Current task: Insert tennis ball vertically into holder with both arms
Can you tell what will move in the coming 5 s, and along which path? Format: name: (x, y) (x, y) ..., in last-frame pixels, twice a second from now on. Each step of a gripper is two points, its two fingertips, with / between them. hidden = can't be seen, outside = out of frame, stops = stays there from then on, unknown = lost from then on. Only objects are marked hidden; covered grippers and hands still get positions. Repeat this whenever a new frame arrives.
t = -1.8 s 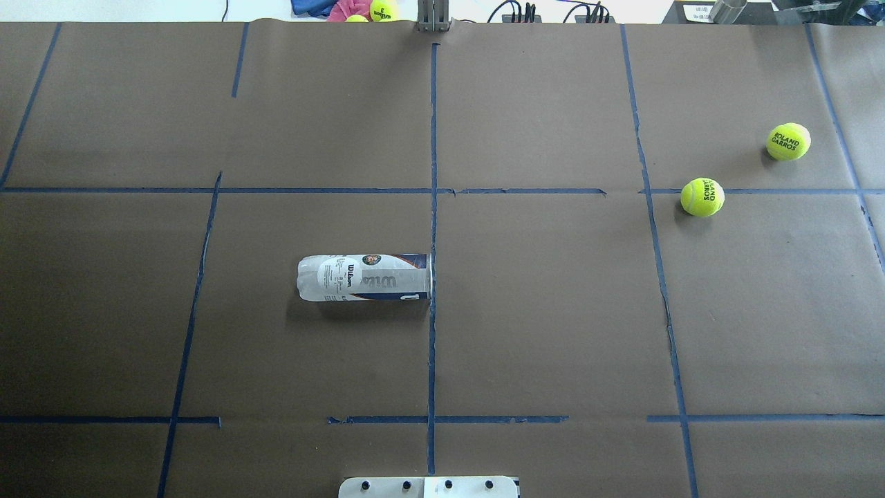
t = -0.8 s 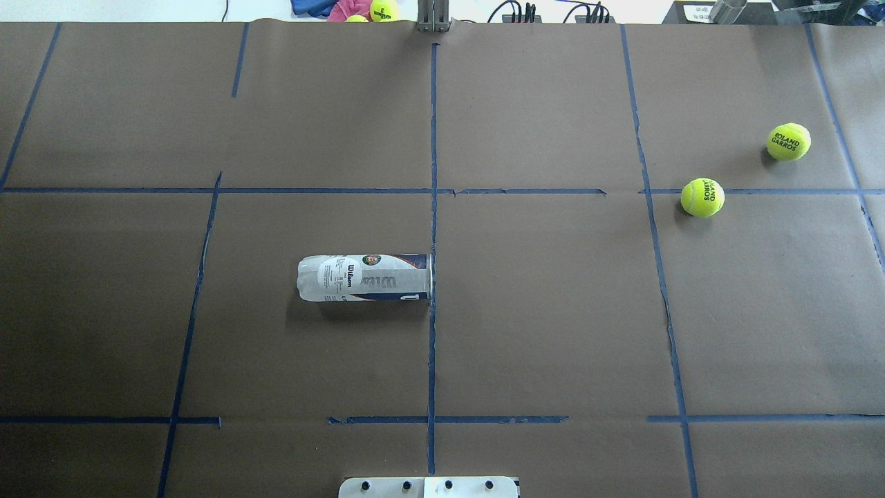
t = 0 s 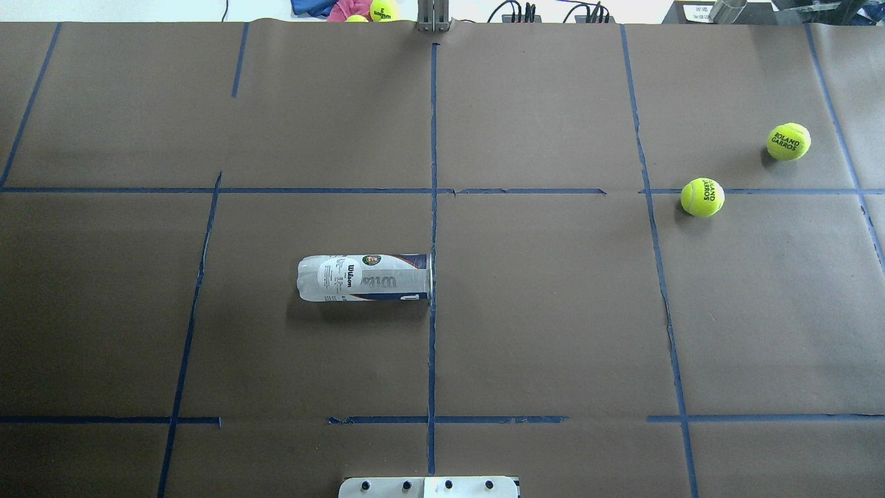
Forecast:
Wilson tennis ball can: (365, 278) (365, 278) (365, 278) (365, 278) (365, 278) (365, 278) (365, 284) (366, 298) (368, 313) (368, 313) (372, 303)
robot's left gripper: outside/(28, 71) (160, 51)/(188, 100) (287, 126)/(305, 178) (364, 188)/(378, 243) (411, 228)/(420, 284) (413, 238)/(418, 292) (412, 258)/(416, 311) (411, 265)/(414, 317) (412, 263)/(416, 314) (402, 269)/(407, 319) (405, 271)/(413, 310)

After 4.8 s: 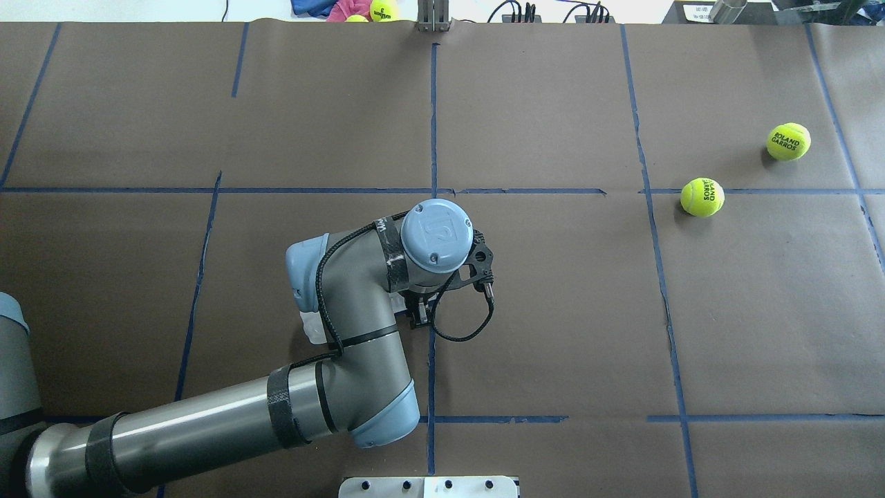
Wilson tennis ball can: (368, 313) (380, 284) (394, 195) (440, 165) (447, 181) (447, 212) (437, 227) (431, 232) stops
robot's left gripper: (403, 272)/(410, 314) (409, 254)/(418, 288) (420, 163)/(435, 200) (462, 120)/(482, 158) (465, 136)/(481, 178) (458, 173)/(472, 215) (443, 193)/(458, 232) (437, 197)/(454, 237) stops
robot's right gripper: outside outside outside outside outside outside outside outside (880, 155)/outside (780, 155)/(829, 140) (712, 174)/(757, 158)

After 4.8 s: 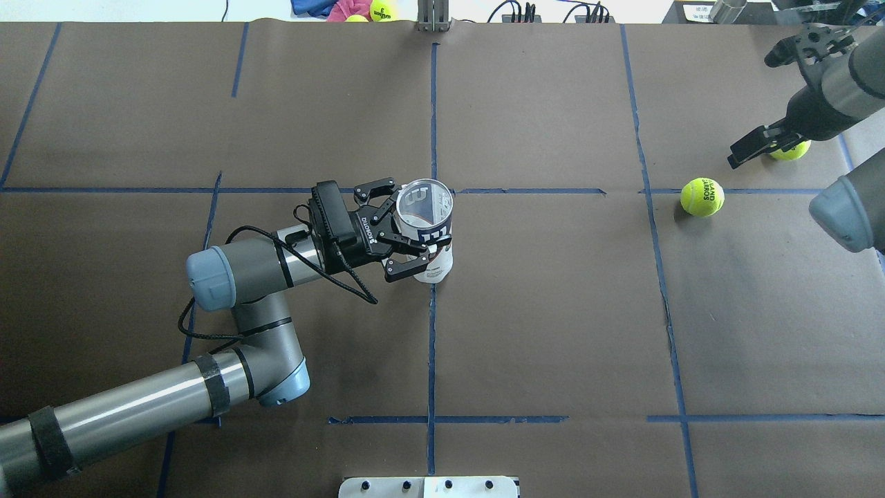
yellow tennis ball: (701, 198) (701, 198) (702, 198) (698, 193) (671, 161) (618, 144) (530, 170) (453, 198) (432, 196) stops
robot's right gripper: (729, 166)/(775, 150) (693, 186)/(736, 169) (678, 204)/(718, 186) (677, 208)/(707, 194) (650, 171)/(681, 160) (587, 146)/(628, 143) (484, 178)/(531, 180) (421, 198)/(470, 203) (405, 194)/(453, 199) (405, 189)/(451, 193) (398, 188)/(459, 193)

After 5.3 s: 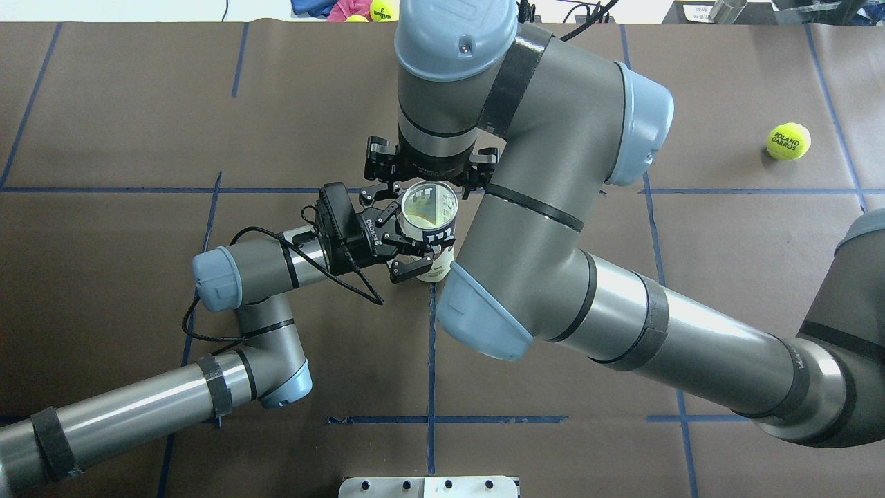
yellow Roland Garros tennis ball: (788, 141) (788, 141) hidden (788, 141) (788, 141) (788, 141) (788, 141) (787, 139) (782, 126) (749, 100) (652, 101)
robot's right gripper: (395, 187)/(461, 192) (450, 155)/(515, 154) (631, 99)/(688, 84) (775, 90)/(820, 67) (802, 121)/(838, 99) (787, 146)/(822, 122) (777, 160)/(811, 135) (778, 160)/(803, 142) (769, 136)/(793, 120) (729, 99)/(756, 90) (628, 123)/(663, 117)

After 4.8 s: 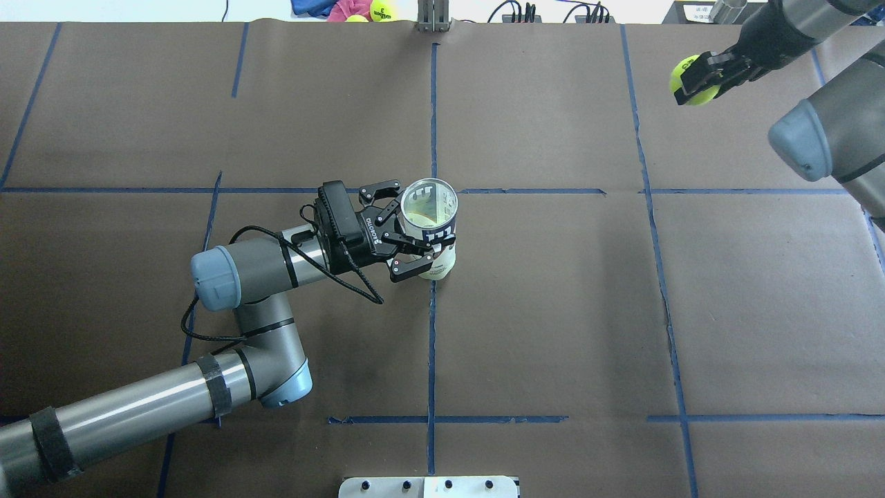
yellow Roland Garros tennis ball: (694, 80) (568, 142) (499, 178) (459, 167) (434, 184) (429, 232) stops
robot's left gripper: (437, 195)/(456, 237) (436, 195)/(455, 236) (436, 193)/(455, 235) (436, 193)/(455, 234) (436, 194)/(455, 235) (436, 194)/(454, 236) (436, 192)/(455, 235) (435, 178)/(457, 228) (431, 147)/(459, 204) (383, 106)/(416, 158) (284, 65)/(319, 110)
robot's right gripper: (669, 105)/(700, 99) (544, 157)/(586, 154) (472, 191)/(518, 189) (423, 184)/(469, 181) (411, 199)/(457, 195) (397, 203)/(466, 196) (403, 199)/(472, 190) (467, 159)/(531, 146) (572, 116)/(631, 96) (699, 92)/(752, 70) (815, 93)/(863, 73)

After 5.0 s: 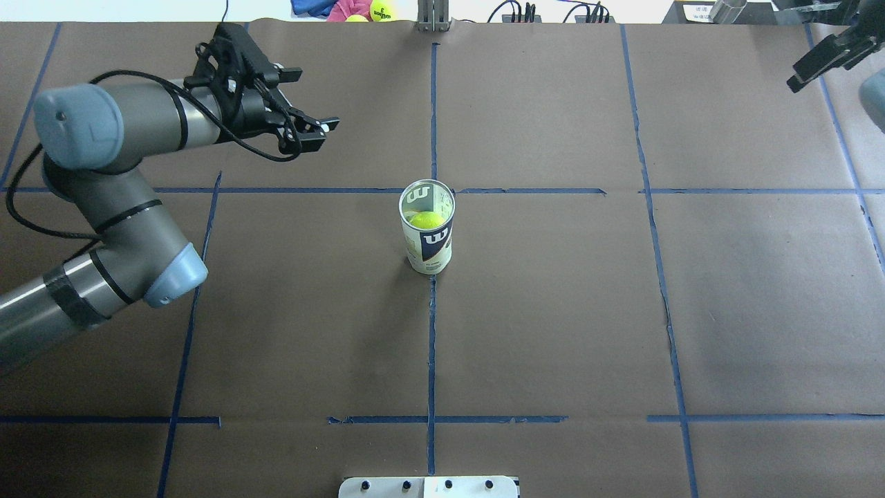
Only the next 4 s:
robot's left gripper: (284, 65)/(319, 110) (182, 32)/(222, 71) (100, 37)/(143, 74) outside/(5, 71) outside outside outside stops
robot's right gripper: (815, 93)/(863, 73) outside outside outside outside outside outside outside outside

